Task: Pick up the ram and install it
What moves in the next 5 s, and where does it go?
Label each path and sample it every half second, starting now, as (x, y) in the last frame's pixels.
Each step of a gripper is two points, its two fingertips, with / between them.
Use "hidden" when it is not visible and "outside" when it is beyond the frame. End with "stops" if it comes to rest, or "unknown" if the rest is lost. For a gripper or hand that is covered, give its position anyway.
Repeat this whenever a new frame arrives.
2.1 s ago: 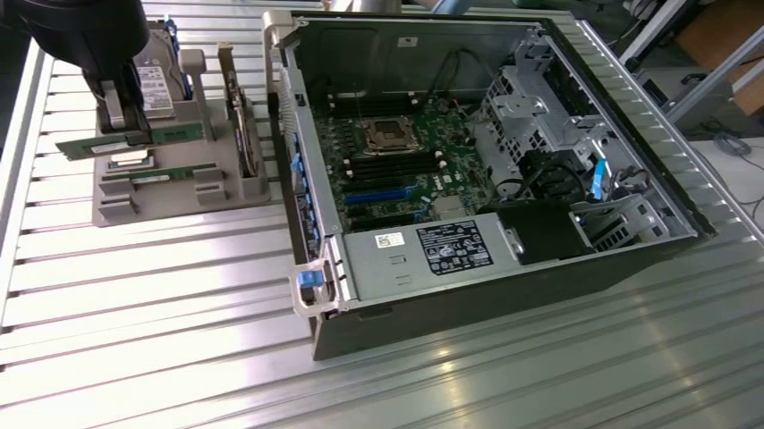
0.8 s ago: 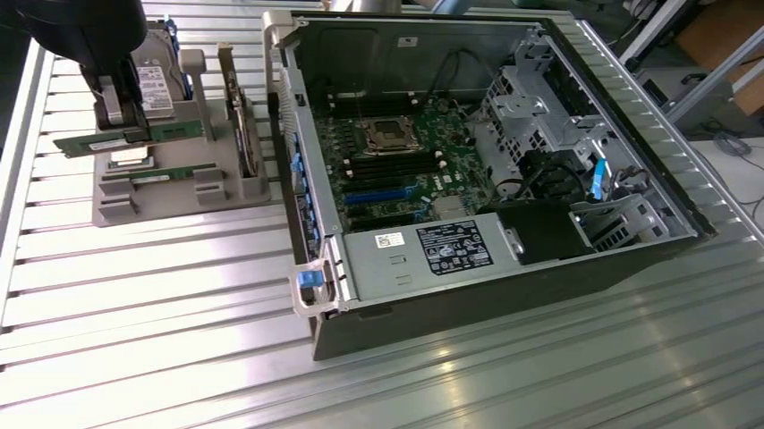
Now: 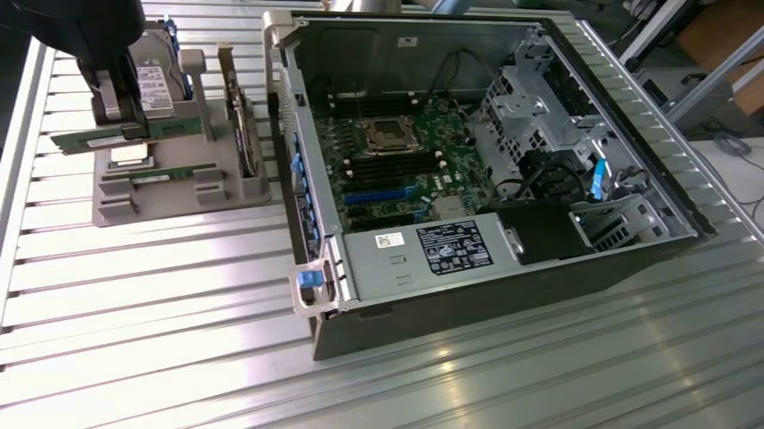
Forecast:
green RAM stick: (128, 136) (127, 134) (127, 133) (126, 131) (125, 130) (124, 128) (123, 126) (122, 124) (120, 121) (119, 118) (117, 115)
gripper: (136, 128)/(137, 131) (136, 127)/(136, 130) (135, 125)/(135, 128) (134, 123)/(135, 127) (134, 122)/(134, 125) (133, 121)/(133, 124) (132, 119)/(132, 122) (131, 116)/(131, 119) (129, 113)/(130, 116) (128, 110)/(128, 113) (127, 107)/(127, 111)

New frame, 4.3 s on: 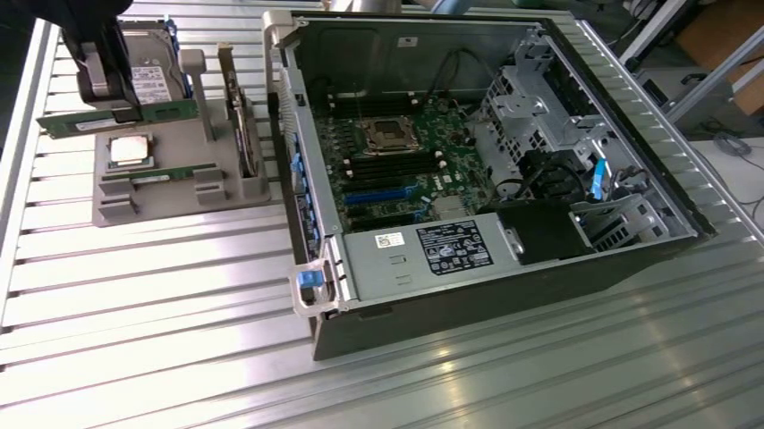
green RAM stick: (119, 119) (118, 116) (116, 114) (115, 111) (113, 108) (111, 103) (108, 99) (105, 93) (101, 88) (99, 83) (97, 81)
gripper: (129, 111)/(129, 115) (127, 108)/(128, 111) (126, 106)/(127, 109) (125, 103)/(125, 106) (123, 99)/(124, 103) (121, 95)/(122, 98) (119, 89)/(119, 93) (117, 84)/(117, 88) (114, 79)/(115, 82) (112, 74)/(112, 77) (109, 68)/(110, 71)

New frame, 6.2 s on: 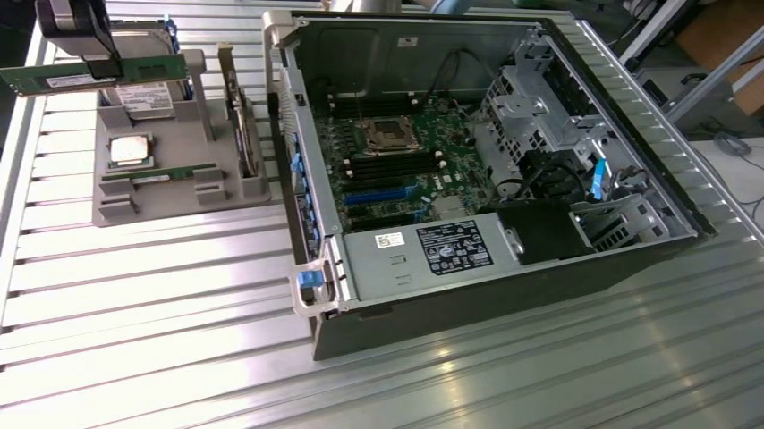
green RAM stick: (93, 75) (101, 75) (109, 76) (117, 76) (126, 76) (134, 76) (143, 76) (148, 76) (154, 76) (160, 76) (165, 76)
gripper: (108, 66)/(109, 69) (114, 66)/(114, 69) (120, 66)/(121, 70) (129, 68)/(129, 71) (137, 68)/(137, 71) (145, 68)/(146, 71) (152, 68)/(153, 71) (158, 68)/(158, 71) (163, 68)/(163, 71) (169, 68)/(170, 71) (174, 68)/(175, 72)

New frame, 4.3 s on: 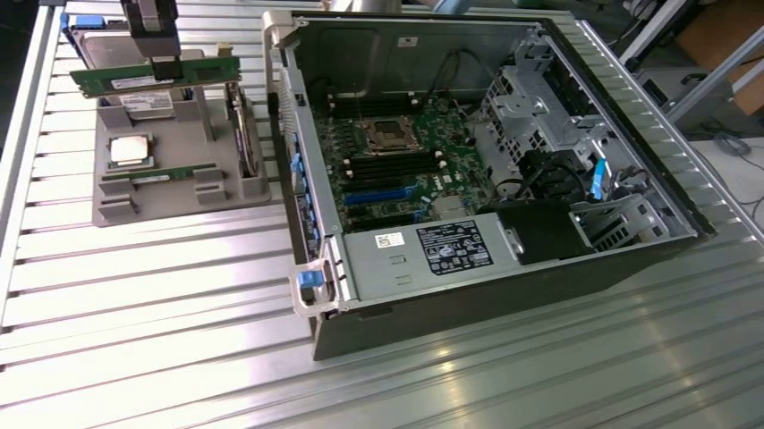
green RAM stick: (158, 76) (163, 76) (168, 76) (173, 76) (178, 76) (184, 76) (191, 76) (198, 76) (204, 76) (212, 76) (220, 76)
gripper: (167, 68)/(167, 71) (172, 68)/(173, 71) (177, 68)/(177, 72) (184, 68)/(185, 72) (190, 68)/(190, 72) (195, 68)/(195, 72) (201, 68)/(202, 72) (206, 69)/(207, 72) (211, 69)/(212, 72) (218, 69)/(219, 72) (226, 69)/(226, 72)

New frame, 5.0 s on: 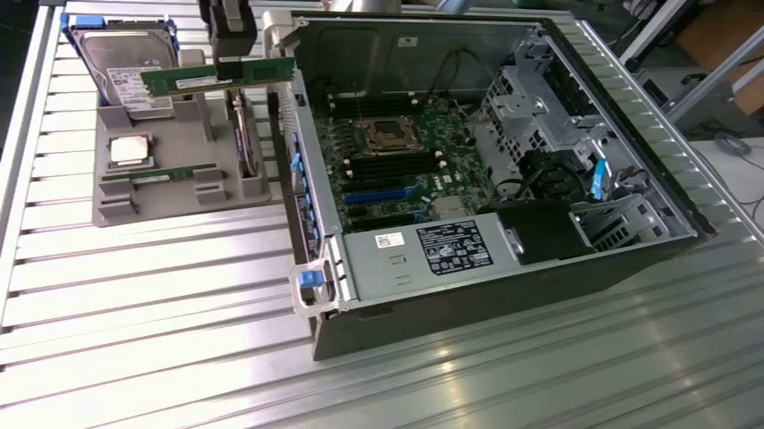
green RAM stick: (220, 76) (226, 76) (234, 76) (241, 76) (248, 76) (254, 76) (260, 76) (268, 76) (275, 76) (283, 76) (289, 76)
gripper: (226, 69)/(226, 72) (231, 69)/(232, 72) (240, 69)/(241, 72) (246, 69)/(247, 72) (254, 69)/(255, 72) (259, 69)/(260, 72) (266, 69)/(267, 72) (273, 69)/(274, 72) (282, 69)/(283, 72) (287, 69)/(288, 72) (294, 69)/(295, 72)

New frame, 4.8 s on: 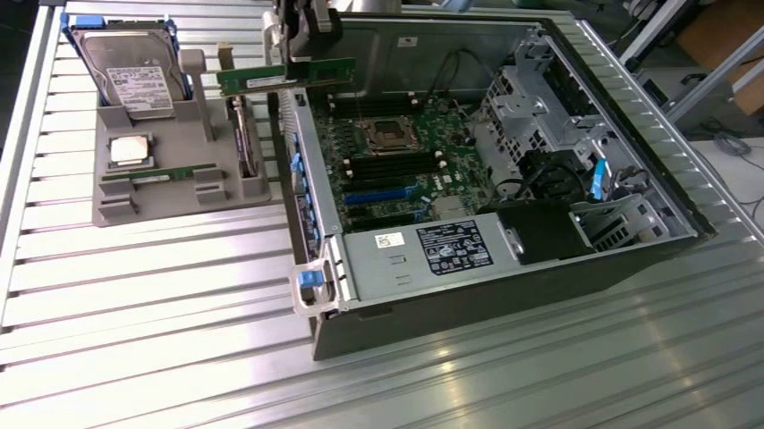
green RAM stick: (288, 76) (292, 76) (298, 76) (304, 76) (311, 76) (318, 76) (326, 76) (333, 76) (341, 76) (350, 76) (358, 76)
gripper: (292, 69)/(293, 72) (298, 69)/(299, 72) (303, 69)/(305, 72) (309, 69)/(310, 72) (315, 69)/(316, 72) (323, 69)/(325, 72) (330, 69)/(331, 72) (337, 69)/(338, 72) (345, 69)/(346, 72) (353, 69)/(355, 72) (362, 69)/(363, 72)

